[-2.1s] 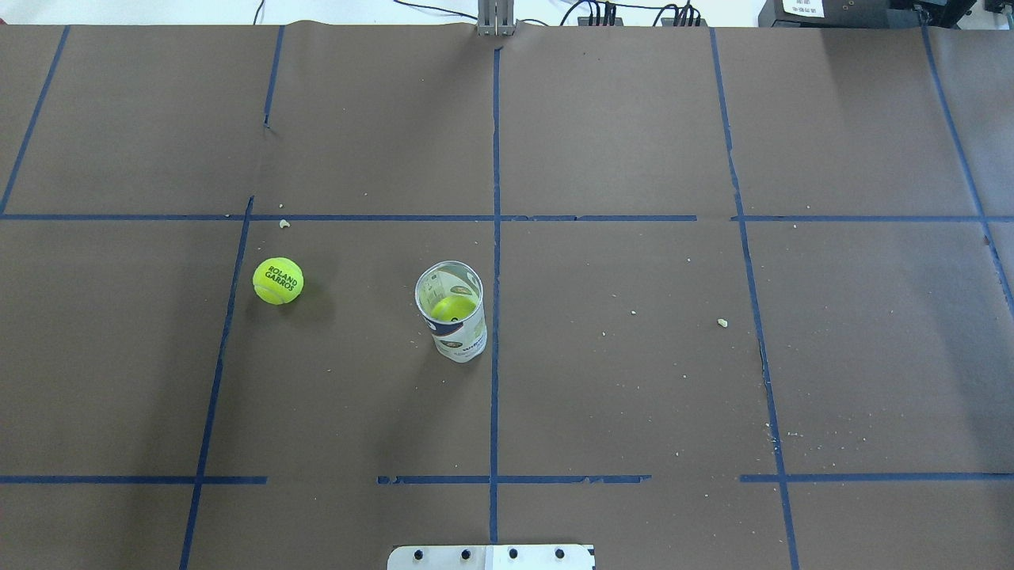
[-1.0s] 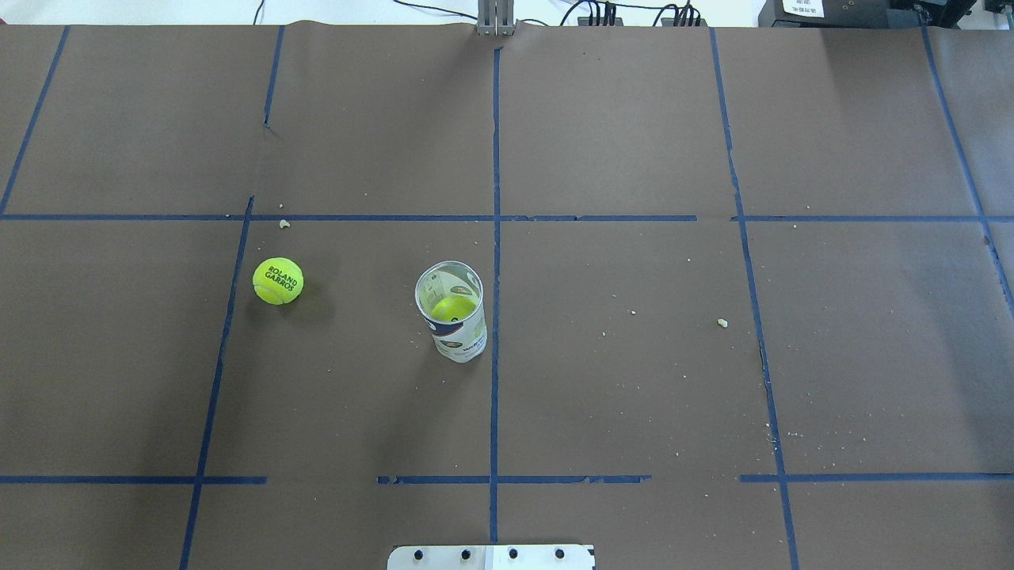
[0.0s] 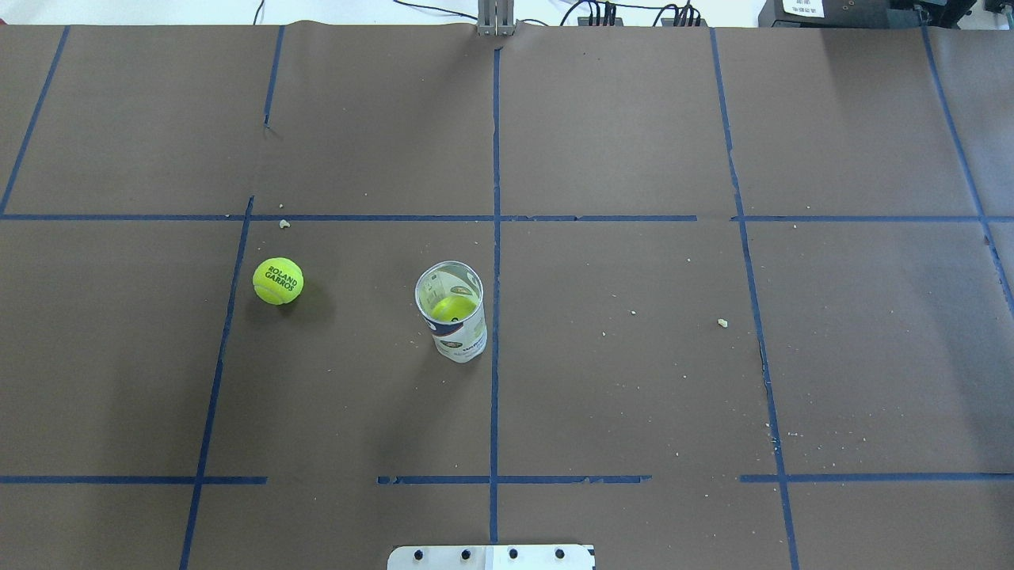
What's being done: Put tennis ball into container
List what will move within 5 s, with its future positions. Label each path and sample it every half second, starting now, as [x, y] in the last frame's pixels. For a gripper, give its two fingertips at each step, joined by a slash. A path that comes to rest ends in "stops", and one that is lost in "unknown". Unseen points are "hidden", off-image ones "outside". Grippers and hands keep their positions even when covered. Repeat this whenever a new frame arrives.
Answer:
yellow tennis ball: [277, 280] [277, 280] [277, 280] [277, 280] [278, 280] [280, 280] [286, 274] [286, 259] [303, 242] [371, 238] [429, 251]
robot's left gripper: outside outside/[8, 179] [117, 209]/[179, 206] [205, 250]/[265, 243] [234, 275]/[293, 269] [251, 293]/[307, 288] [271, 291]/[312, 287] [270, 273]/[310, 268] [284, 260]/[329, 248] [346, 250]/[396, 230] [419, 278]/[467, 255]

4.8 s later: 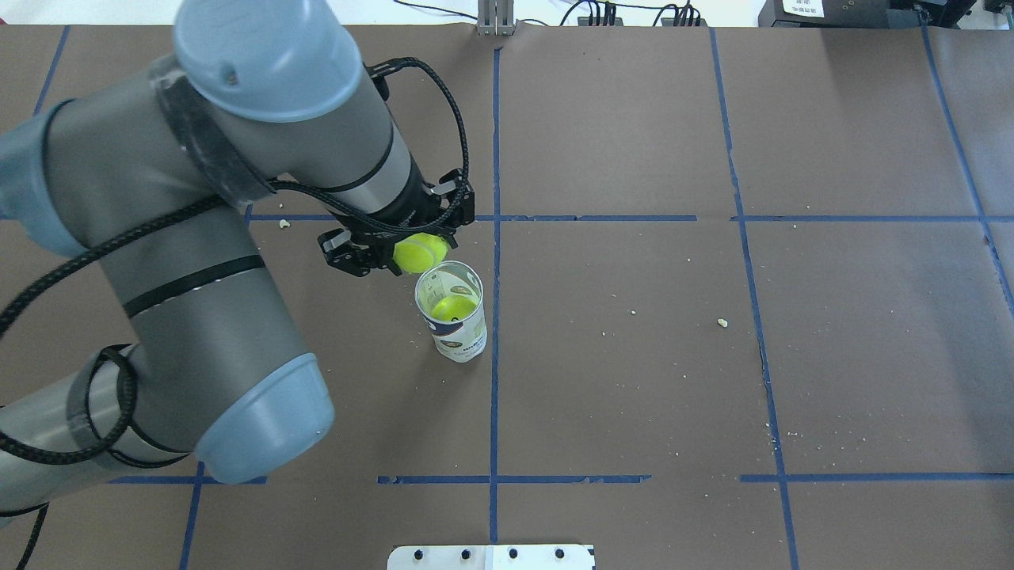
yellow tennis ball: [420, 244] [442, 262] [446, 280] [447, 295] stops
robot's left gripper: [399, 267]/[448, 244] [424, 285]/[472, 263] [409, 290]/[483, 257] [364, 273]/[441, 248] [225, 175]/[300, 174] [123, 120]/[196, 124] [120, 119]/[190, 122] [104, 111]/[172, 114] outside/[17, 117] outside outside

